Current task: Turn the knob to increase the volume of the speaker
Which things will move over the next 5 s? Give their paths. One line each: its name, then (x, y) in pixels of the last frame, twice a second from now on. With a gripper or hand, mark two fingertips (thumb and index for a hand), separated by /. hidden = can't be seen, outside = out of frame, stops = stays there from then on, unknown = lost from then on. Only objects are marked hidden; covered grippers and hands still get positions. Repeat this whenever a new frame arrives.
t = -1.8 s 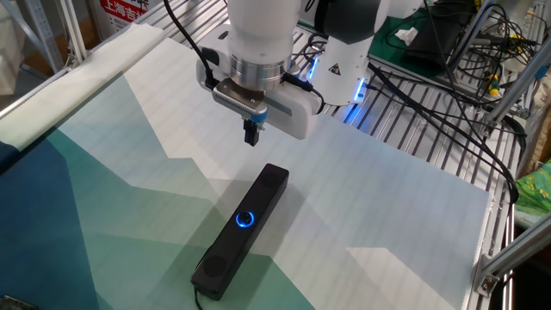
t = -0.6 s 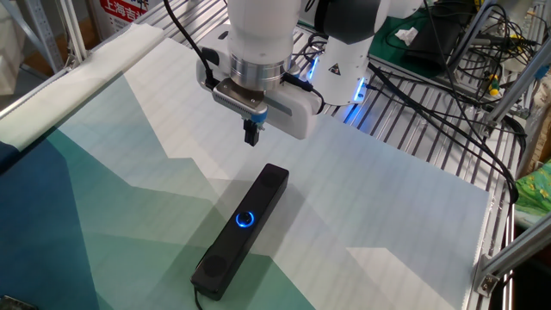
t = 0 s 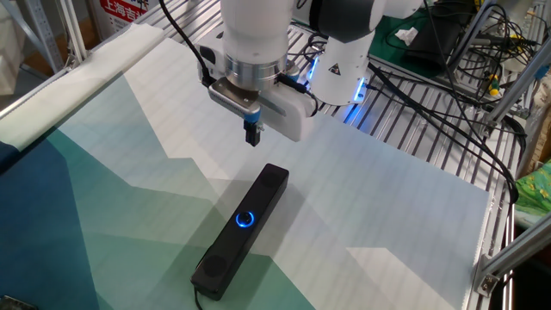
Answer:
black speaker with blue-lit knob: (241, 230) (241, 230) (241, 230) (241, 230) (245, 227) (262, 210) (276, 196) stops
hand on the left: outside outside outside outside (252, 273)/(209, 268) (287, 250)/(247, 248) (314, 232)/(277, 232) (340, 256)/(307, 252) (367, 281)/(336, 271) outside outside
gripper: (252, 143)/(252, 143) (256, 147)/(256, 147) (265, 159)/(265, 159) (264, 169)/(264, 169) (263, 179)/(263, 179) (263, 179)/(263, 179) (263, 179)/(263, 179) (268, 180)/(268, 180) (274, 180)/(274, 180) (277, 176)/(277, 176) (278, 174)/(278, 174)

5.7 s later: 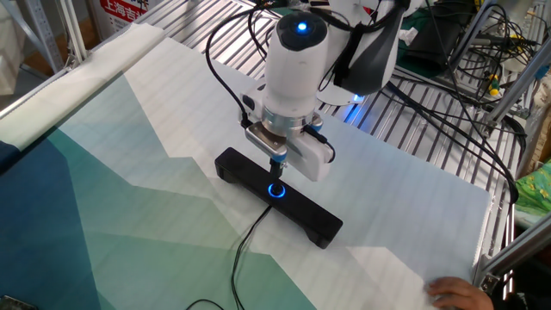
hand on the right: (433, 304)/(427, 290) (433, 304)/(427, 290) (433, 304)/(427, 290) (433, 304)/(427, 290) (433, 304)/(428, 290) (433, 304)/(428, 290) (441, 306)/(439, 293) (469, 308)/(480, 299) outside outside outside
gripper: (276, 176)/(276, 176) (275, 176)/(275, 176) (275, 176)/(275, 176) (275, 176)/(275, 176) (277, 182)/(277, 182) (277, 182)/(277, 182) (277, 182)/(277, 182) (277, 182)/(277, 182) (267, 170)/(293, 194) stops

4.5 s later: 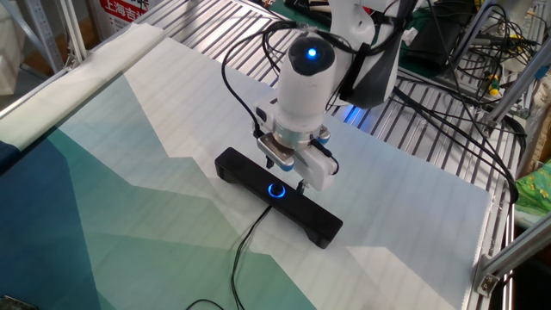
gripper: (272, 169)/(298, 193) (271, 172)/(298, 195) (267, 175)/(295, 198) (267, 176)/(295, 199) stops

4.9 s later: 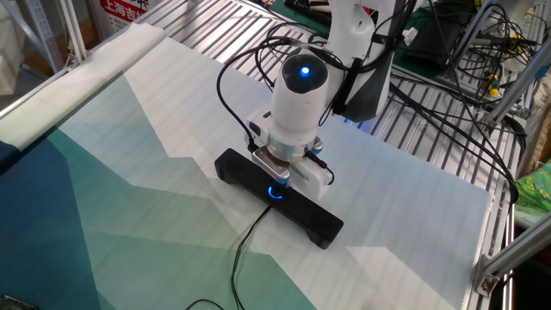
gripper: (266, 180)/(294, 203) (276, 188)/(282, 193) (277, 187)/(282, 193) (278, 187)/(283, 193) stops

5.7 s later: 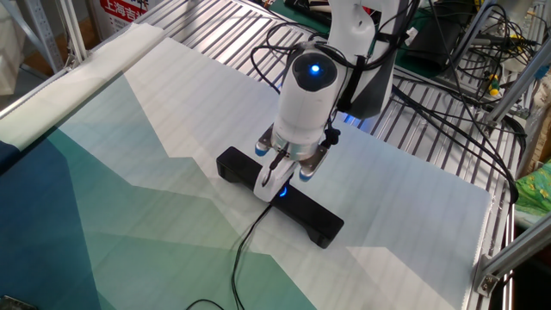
gripper: (282, 187)/(279, 193) (283, 188)/(278, 193) (283, 189)/(277, 193) (283, 189)/(277, 193) (283, 189)/(277, 193) (283, 189)/(277, 193) (283, 189)/(277, 193) (283, 189)/(277, 193) (293, 180)/(270, 201) (294, 177)/(276, 202) (292, 172)/(282, 202)

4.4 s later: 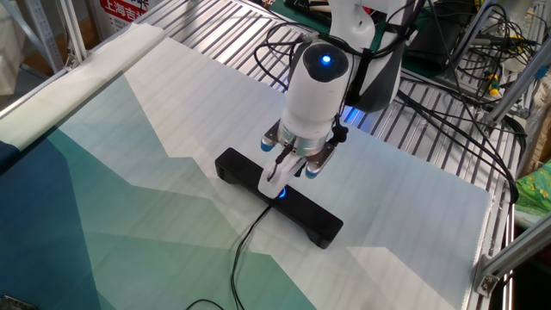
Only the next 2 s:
gripper: (294, 178)/(273, 202) (293, 173)/(281, 202) (290, 170)/(285, 201) (287, 165)/(289, 198) (284, 160)/(293, 193)

